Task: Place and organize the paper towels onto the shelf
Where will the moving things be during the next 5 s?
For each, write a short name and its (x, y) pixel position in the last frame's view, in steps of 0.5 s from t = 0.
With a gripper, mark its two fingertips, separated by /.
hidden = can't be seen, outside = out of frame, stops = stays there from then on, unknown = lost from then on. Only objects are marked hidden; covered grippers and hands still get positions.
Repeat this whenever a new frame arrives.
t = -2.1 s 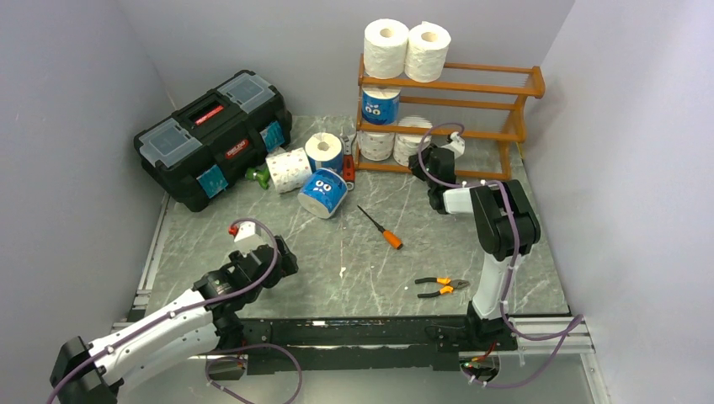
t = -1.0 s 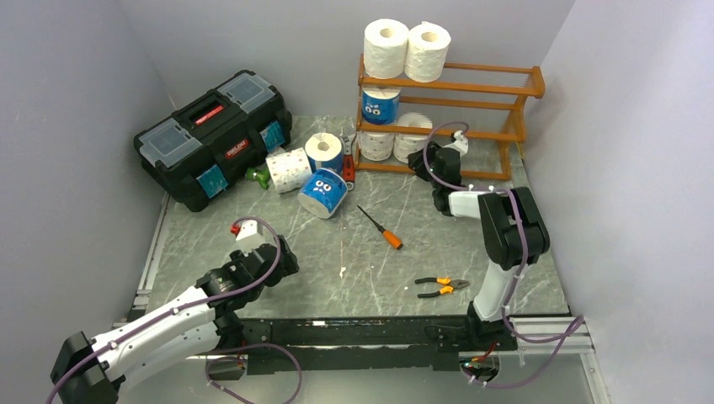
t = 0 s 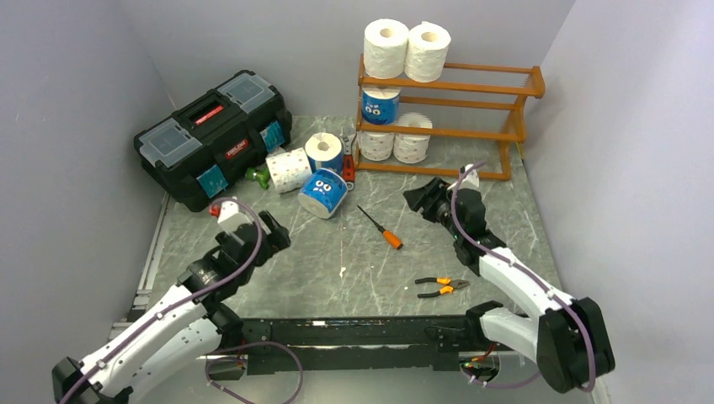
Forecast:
robot's left gripper: (257, 243)/(285, 229) (261, 217)/(282, 197) (250, 188)/(272, 171) (257, 185)/(279, 171) (267, 184)/(286, 170) (270, 176)/(288, 165) (275, 176)/(289, 167) (276, 177)/(286, 170) (275, 170)/(287, 165) (269, 193)/(289, 180) (265, 193)/(280, 177)
robot's right gripper: (405, 192)/(419, 198) (401, 226)/(414, 229) (401, 233)/(412, 235) stops

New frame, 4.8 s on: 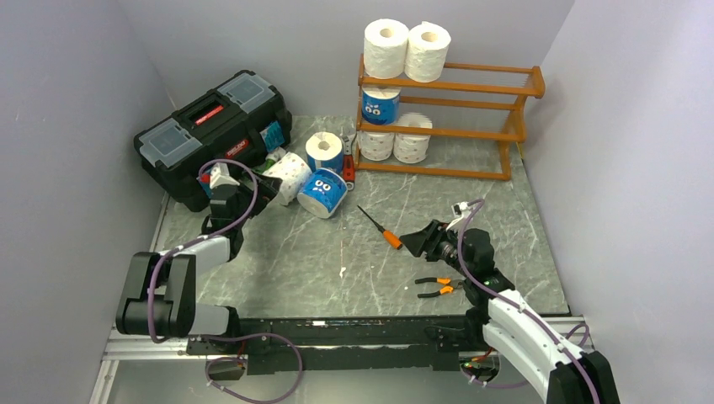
white dotted paper roll: (288, 179) (288, 179) (288, 178) (288, 177) (288, 177) (287, 176) (262, 158) (301, 187) (344, 228) (363, 254) (365, 258)
robot's left gripper: (264, 196)/(280, 179) (268, 191)/(282, 176) (272, 188)/(283, 175) (274, 183)/(282, 174) (276, 184)/(283, 176) (276, 181)/(280, 176) (251, 167)/(258, 163) (287, 184)/(298, 188) (352, 235)/(359, 244) (363, 251)/(369, 260) (367, 251)/(378, 270)
robot's right gripper: (401, 237)/(412, 238) (401, 238)/(412, 239) (401, 239)/(412, 240) (401, 238)/(412, 240) (401, 239)/(413, 240) (401, 239)/(413, 240) (402, 239)/(413, 240) (402, 239)/(414, 241) (412, 234)/(426, 237) (418, 238)/(432, 242) (419, 239)/(433, 243)

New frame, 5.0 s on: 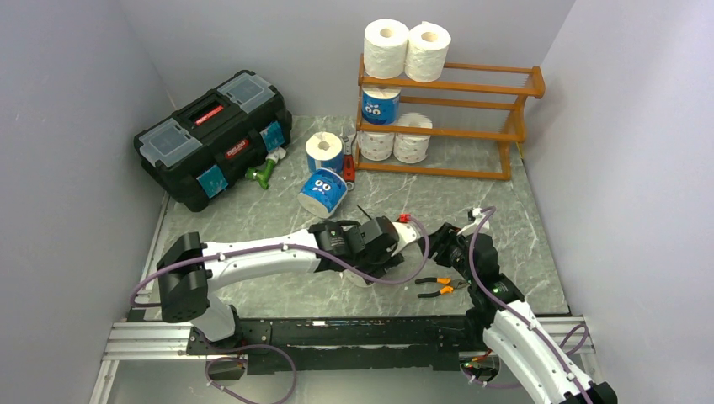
white dotted paper roll: (365, 258) (365, 258) (365, 258) (365, 258) (365, 258) (365, 258) (365, 258) (368, 254) (390, 223) (414, 196) (441, 172)
robot's left gripper: (367, 250)/(379, 271) (320, 211)/(351, 231) (268, 229)/(298, 224) (267, 249)/(293, 239) (270, 250)/(296, 240) (273, 252)/(298, 242) (276, 254)/(300, 244) (277, 255)/(301, 245) stops
robot's right gripper: (419, 239)/(433, 243) (426, 218)/(450, 232) (416, 215)/(439, 226) (391, 213)/(416, 218) (378, 226)/(401, 228) (369, 240)/(391, 238) (370, 245)/(391, 242) (371, 247)/(387, 245) (383, 235)/(393, 234) (441, 187)/(449, 193) (461, 158)/(467, 166)

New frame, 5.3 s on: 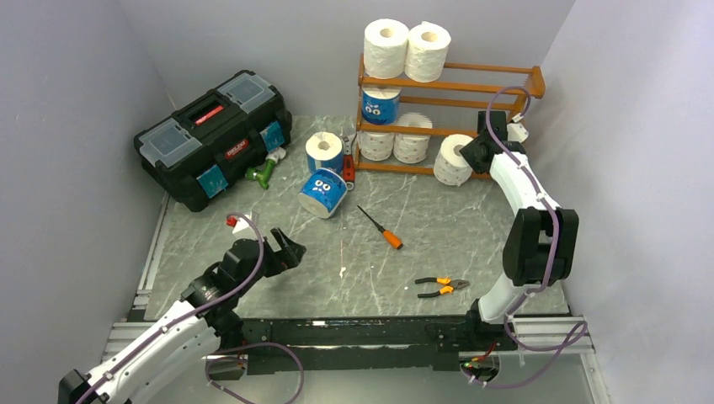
white dotted paper roll: (454, 160) (453, 162) (449, 154) (448, 153) (447, 152) (447, 152) (447, 152) (447, 152) (448, 151) (448, 148) (447, 145)
robot's right gripper: (467, 155)/(473, 163) (465, 157)/(471, 164) (462, 149)/(468, 157) (461, 149)/(466, 157) (459, 145)/(466, 156) (456, 140)/(466, 154) (455, 138)/(468, 151) (451, 184)/(457, 188) (448, 170)/(448, 171) (449, 163)/(449, 163) (444, 159)/(444, 159)

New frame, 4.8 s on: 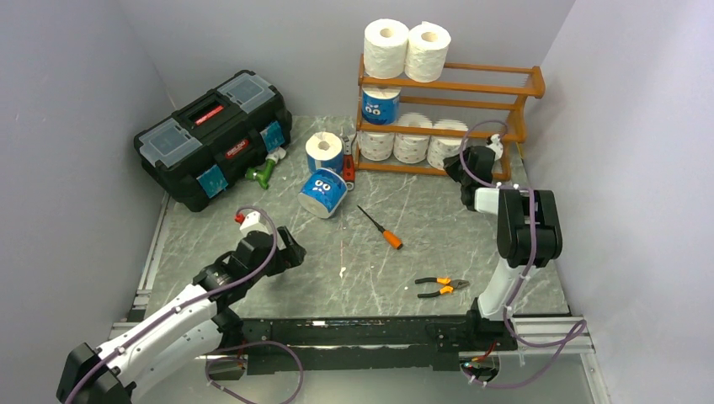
robot's left gripper: (278, 258)/(303, 250) (279, 258)/(304, 249) (279, 255)/(304, 246) (279, 256)/(304, 247) (278, 258)/(304, 249) (278, 257)/(303, 248) (278, 252)/(303, 243) (275, 249)/(301, 239) (298, 221)/(320, 209) (299, 205)/(315, 192) (302, 200)/(315, 188)
robot's right gripper: (445, 160)/(445, 160) (447, 159)/(448, 159) (458, 166)/(458, 167) (453, 163)/(453, 163) (450, 160)/(451, 161) (450, 159)/(450, 159) (453, 153)/(459, 160) (428, 192)/(452, 211) (409, 216)/(432, 226) (404, 232)/(425, 239) (403, 232)/(422, 239)

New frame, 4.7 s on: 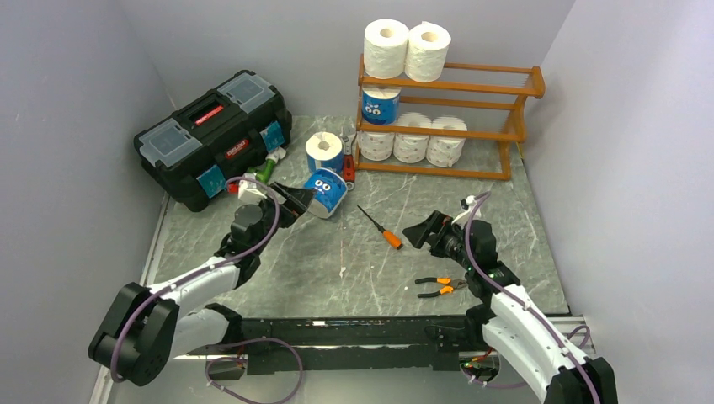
blue wrapped paper roll: (322, 193) (322, 193) (322, 193) (322, 193) (322, 193) (324, 191) (325, 191) (327, 190) (333, 205) (340, 221) (346, 237)
robot's left gripper: (300, 202)/(314, 189) (304, 199)/(317, 186) (305, 204)/(317, 191) (306, 211)/(320, 196) (310, 207)/(323, 193) (313, 202)/(326, 188) (316, 200)/(326, 190) (319, 198)/(325, 192) (311, 200)/(318, 195) (323, 211)/(335, 214) (349, 236)/(358, 246)

